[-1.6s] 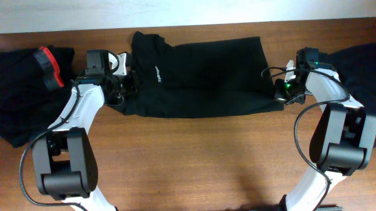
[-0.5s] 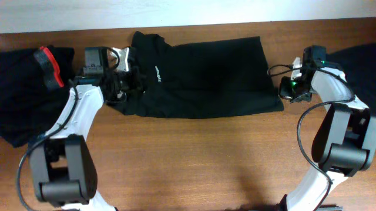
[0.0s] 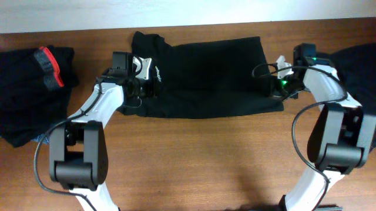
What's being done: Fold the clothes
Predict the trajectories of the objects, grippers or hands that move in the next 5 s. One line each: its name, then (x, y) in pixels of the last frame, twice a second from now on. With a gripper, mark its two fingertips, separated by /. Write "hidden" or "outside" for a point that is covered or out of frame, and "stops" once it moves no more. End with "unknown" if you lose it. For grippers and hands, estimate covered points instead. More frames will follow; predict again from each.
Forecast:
black T-shirt with white lettering: (197, 80) (197, 80) (197, 79) (196, 80) (190, 98) (188, 104) stops
robot's left gripper: (161, 87)/(163, 87) (135, 98)/(138, 97) (129, 99)/(138, 97) (121, 103)/(133, 100) (115, 130)/(127, 126) (114, 126)/(125, 123) (96, 93)/(116, 89) (106, 69)/(127, 66) (112, 54)/(131, 52) (124, 54)/(142, 53) (125, 58)/(143, 57)
robot's right gripper: (266, 95)/(267, 95) (261, 100)/(261, 100) (261, 100)/(261, 100) (261, 101)/(261, 101) (261, 125)/(262, 125) (266, 120)/(266, 120) (279, 82)/(285, 82) (263, 66)/(282, 65) (244, 68)/(262, 66) (243, 68)/(257, 67) (249, 64)/(250, 64)

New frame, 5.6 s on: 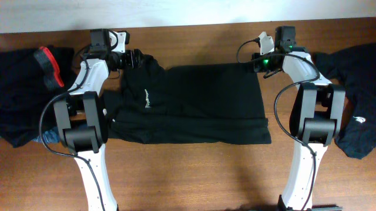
robot's left gripper: (125, 57)/(143, 56) (121, 58)/(140, 57) (131, 60)/(135, 60) (133, 56)/(134, 56) (131, 61)/(131, 61) (118, 52)/(133, 52) (132, 63)/(133, 63) (133, 55)/(133, 55) (129, 69)/(129, 69) (129, 70)/(129, 70) (123, 67)/(123, 67)
robot's right gripper: (250, 65)/(250, 65) (250, 65)/(250, 65) (250, 66)/(250, 66) (255, 70)/(255, 70) (260, 62)/(260, 62) (260, 62)/(260, 62) (260, 62)/(260, 62) (260, 62)/(260, 62) (266, 70)/(266, 70) (269, 78)/(269, 78) (269, 82)/(269, 82)

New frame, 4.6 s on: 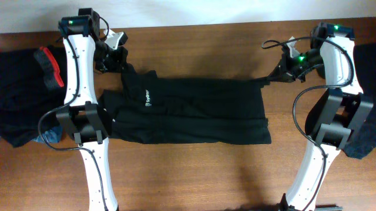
black T-shirt with white lettering: (186, 111) (185, 113) (184, 115) stops
robot's left gripper: (129, 70)/(129, 70) (123, 70)/(123, 70) (128, 102)/(128, 102) (123, 109)/(123, 109) (119, 121)/(127, 120) (116, 103)/(124, 102) (127, 91)/(130, 91) (134, 117)/(137, 117) (130, 122)/(136, 121) stops
robot's right gripper: (269, 79)/(269, 79) (270, 84)/(270, 84) (275, 93)/(275, 93) (271, 105)/(271, 105) (269, 109)/(275, 110) (260, 106)/(261, 106) (256, 111)/(257, 111) (256, 117)/(256, 117) (258, 117)/(258, 117) (266, 116)/(277, 119) (260, 116)/(272, 121)

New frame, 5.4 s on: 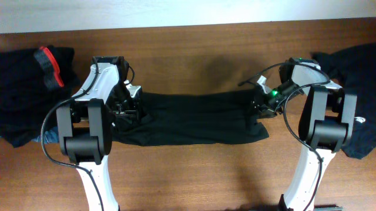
black T-shirt with white lettering: (184, 118) (184, 118) (201, 115) (207, 113) (198, 113) (189, 114) stops
robot's left gripper: (130, 121)/(136, 121) (130, 122)/(136, 121) (128, 102)/(137, 102) (127, 98)/(136, 97) stops
robot's right gripper: (246, 115)/(252, 118) (248, 115)/(248, 115) (280, 108)/(280, 108) (274, 101)/(274, 101) (229, 105)/(230, 105) (209, 107)/(212, 107) (202, 106)/(209, 102) (228, 115)/(238, 112) (225, 121)/(235, 118) (227, 124)/(227, 123) (198, 145)/(202, 141)

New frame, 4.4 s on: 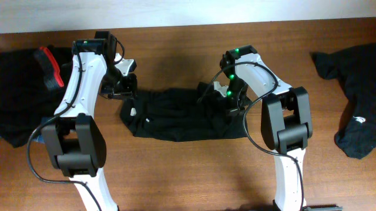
black T-shirt with white lettering: (187, 114) (187, 114) (187, 114) (188, 114) (189, 114) (189, 114) (190, 114) (190, 114) (191, 115) (183, 112) (169, 108)
robot's left gripper: (126, 97)/(137, 97) (125, 96)/(137, 96) (121, 98)/(141, 98) (113, 111)/(137, 108) (131, 114)/(147, 112) (140, 112)/(149, 110) (140, 106)/(148, 104) (142, 108)/(150, 105) (155, 113)/(155, 113) (120, 98)/(121, 98) (121, 88)/(122, 88)
robot's right gripper: (229, 123)/(229, 123) (201, 143)/(204, 140) (211, 107)/(224, 100) (276, 89)/(302, 96) (274, 89)/(300, 96) (274, 89)/(300, 96) (274, 89)/(300, 96) (274, 89)/(300, 96) (274, 89)/(300, 96) (274, 89)/(300, 96) (271, 89)/(297, 95)

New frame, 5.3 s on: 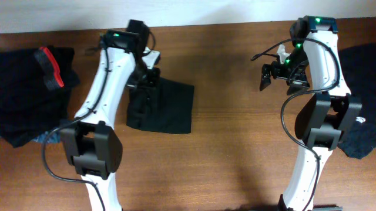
black T-shirt with white lettering: (160, 106) (164, 107) (165, 106) (164, 105) (164, 105) (164, 105) (164, 105) (164, 105) (164, 105) (169, 105) (176, 103)
robot's left gripper: (149, 89)/(150, 89) (170, 98)/(183, 101) (159, 92)/(174, 94) (132, 81)/(149, 80) (133, 97)/(149, 97) (134, 100)/(149, 99) stops
robot's right gripper: (261, 90)/(287, 94) (260, 90)/(285, 94) (254, 88)/(277, 92) (204, 98)/(222, 92) (187, 110)/(199, 104) (187, 105)/(193, 101) (185, 105)/(195, 100) (184, 98)/(196, 94) (187, 95)/(187, 95) (203, 88)/(203, 88) (211, 93)/(216, 93)

